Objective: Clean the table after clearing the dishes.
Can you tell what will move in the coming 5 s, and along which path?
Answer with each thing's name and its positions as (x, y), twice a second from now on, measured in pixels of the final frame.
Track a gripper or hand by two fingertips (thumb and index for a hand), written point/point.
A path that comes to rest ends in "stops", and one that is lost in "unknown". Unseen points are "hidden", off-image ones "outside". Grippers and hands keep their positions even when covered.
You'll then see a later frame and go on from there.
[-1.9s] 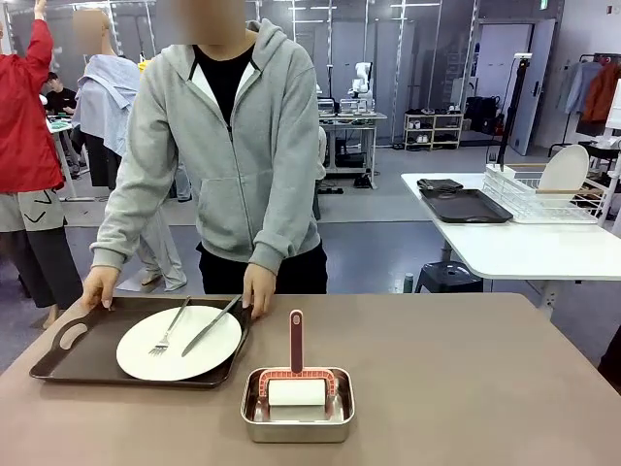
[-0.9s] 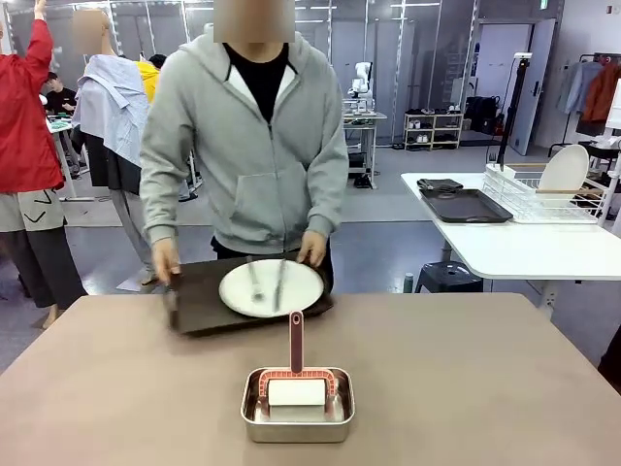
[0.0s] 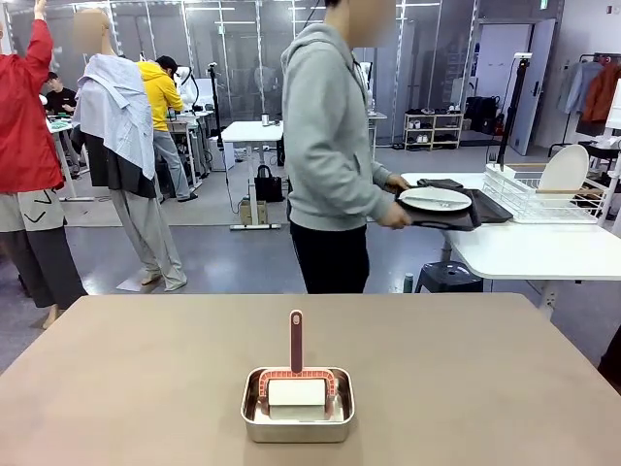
dark brown tray: (438, 208) (452, 196) (466, 203) stops
white plate: (435, 199) (441, 186) (459, 197) stops
metal fork: (427, 199) hidden (455, 197) (456, 198) (456, 199) (456, 199) (456, 199) (456, 199) (466, 149) (464, 138) (460, 141)
metal knife: (429, 194) (441, 185) (456, 193) stops
dark grey cloth: (440, 184) hidden hidden hidden (440, 184) (441, 178) (442, 171) (443, 163) (462, 142) (460, 146) (452, 150)
human hand on the left: (409, 217)/(405, 226) (457, 203)/(452, 213) (469, 213)/(463, 224) (467, 213)/(460, 224) (466, 213)/(458, 224) (465, 207)/(456, 216) (464, 199)/(456, 206) (463, 190)/(455, 196) (468, 151)/(464, 156) (460, 144)/(458, 150) (462, 147)/(459, 153)
human hand on the right: (404, 186)/(408, 188) outside outside outside outside outside outside outside (452, 127)/(461, 131) outside outside
robot's left gripper: outside (27, 190)/(45, 219) (165, 209)/(173, 208) (206, 253)/(212, 234) (202, 244)/(209, 227) (265, 261)/(268, 237) (288, 296)/(289, 272) (294, 323)/(296, 299) (296, 342)/(298, 320) (299, 349)/(300, 342) (296, 350)/(296, 345)

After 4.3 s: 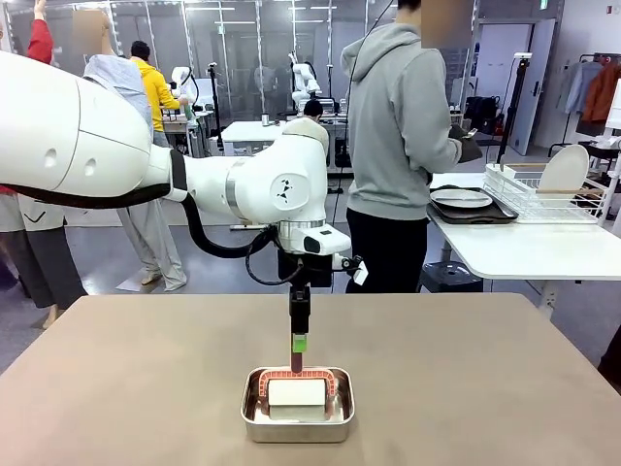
pink lint roller: (297, 374) (296, 375) (295, 370) (252, 331) (206, 314) (205, 320) (208, 325) (222, 328) (216, 345) (188, 346) (138, 346)
metal fork: (466, 137) (462, 140) (459, 137) (479, 133) (499, 142) (504, 143) (511, 161) (512, 166) stops
metal knife: (457, 195) (457, 195) (457, 195) (457, 195) (457, 195) (457, 195) (457, 195) (460, 198) (463, 176) hidden hidden
dark grey cloth: (463, 145) (455, 149) (457, 148) hidden (427, 157) (428, 164) hidden hidden hidden (460, 157) (459, 156)
human hand on the left: (460, 143)/(458, 149) (461, 145)/(459, 152) (461, 141)/(459, 148) (481, 134)/(482, 141) (506, 134)/(506, 145) (504, 131)/(503, 140) (467, 182)/(464, 187) (464, 197)/(458, 202) (468, 170)/(465, 178) (460, 155)/(458, 162) (457, 151)/(455, 158)
robot's left gripper: (300, 349)/(300, 339) (296, 349)/(296, 348) (296, 348)/(296, 343) (256, 294)/(255, 292) (182, 287)/(177, 290) (190, 295)/(184, 299) (190, 299)/(184, 303) (206, 307)/(200, 311) (200, 326)/(195, 331) (174, 329)/(169, 334) (118, 329)/(114, 335)

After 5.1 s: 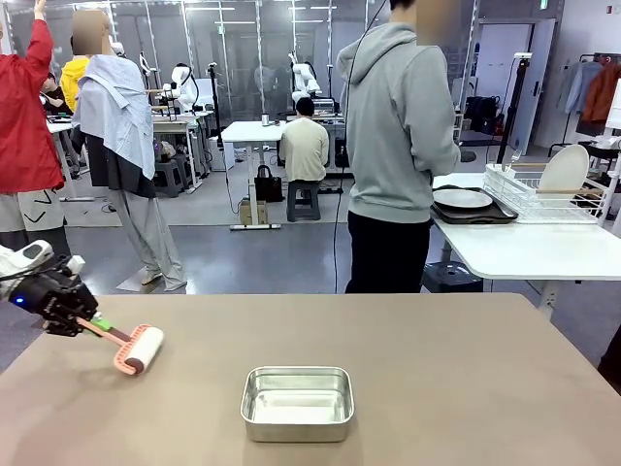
pink lint roller: (127, 346) (73, 345) (22, 331) (1, 321) (2, 313) (33, 271) (73, 221) (159, 196) (246, 250) (247, 256) (257, 276)
white plate: (461, 198) (461, 198) (461, 198) (461, 197) (461, 196) (456, 189) (450, 180) (464, 180) (465, 177) (484, 172) (530, 157)
metal knife: hidden hidden (513, 158) (510, 163) (506, 170) stops
dark grey cloth: (459, 156) (447, 149) (438, 155) hidden hidden hidden (469, 169) (457, 176) (465, 170) (465, 167) (456, 181)
human hand on the left: (457, 150)/(455, 158) (453, 149)/(451, 157) (500, 145)/(501, 155) (510, 157)/(510, 168) (496, 180)/(492, 191) (477, 179)/(473, 190) (457, 173)/(455, 182) (463, 171)/(461, 182) (463, 169)/(461, 179) (481, 165)/(478, 175) (534, 147)/(528, 158)
robot's left gripper: (107, 329)/(103, 335) (47, 326)/(41, 331) outside outside outside outside (43, 213)/(38, 212) (164, 167)/(164, 161) (232, 228)/(237, 220) (233, 230)/(238, 222) (246, 248)/(250, 240)

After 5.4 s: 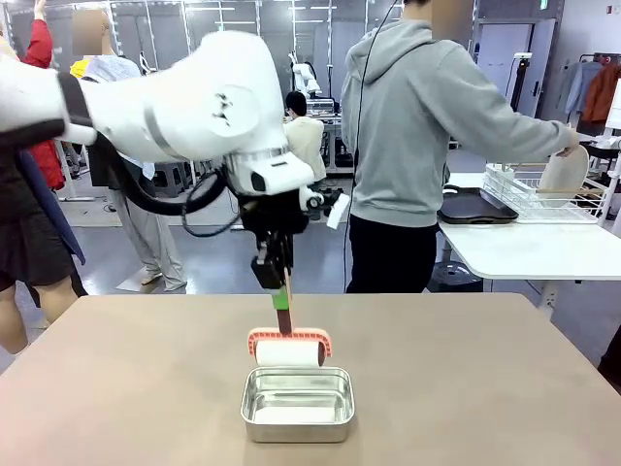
pink lint roller: (288, 333) (309, 357) (303, 365) (298, 373) stops
human hand on the left: (576, 143)/(568, 155) (574, 153)/(566, 168) (491, 194)/(489, 205) (408, 234)/(413, 242) (397, 241)/(403, 248) (402, 238)/(408, 243) (402, 235)/(408, 241) (391, 238)/(396, 244) (367, 242)/(366, 249) (322, 249)/(316, 256) (223, 260)/(218, 269)
human hand on the right: outside outside outside (424, 185)/(431, 182) (420, 187)/(426, 183) (417, 187)/(423, 185) (416, 187)/(423, 185) (408, 192)/(413, 192) (388, 204)/(391, 208) (367, 220)/(369, 226) (343, 248)/(347, 255)
robot's left gripper: (281, 303)/(285, 297) (306, 328)/(308, 323) (302, 336)/(303, 332) (296, 348)/(299, 340) (290, 345)/(294, 332) (287, 341)/(293, 324) (288, 343)/(293, 326) (288, 342)/(294, 325) (258, 276)/(260, 273) (114, 253)/(126, 271) (0, 294)/(15, 321)

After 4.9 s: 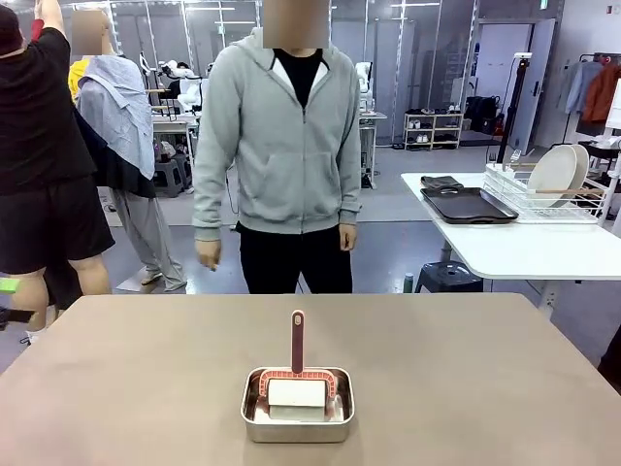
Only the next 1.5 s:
human hand on the left: (217, 260)/(213, 270) (244, 259)/(242, 266) (250, 269)/(246, 278) (254, 278)/(250, 287)
human hand on the right: (343, 244)/(346, 250) (343, 267)/(348, 273) (353, 273)/(358, 280) (360, 279)/(366, 285)
robot's left gripper: (17, 289)/(32, 316) outside/(7, 335) (11, 303)/(15, 334) (9, 303)/(14, 333)

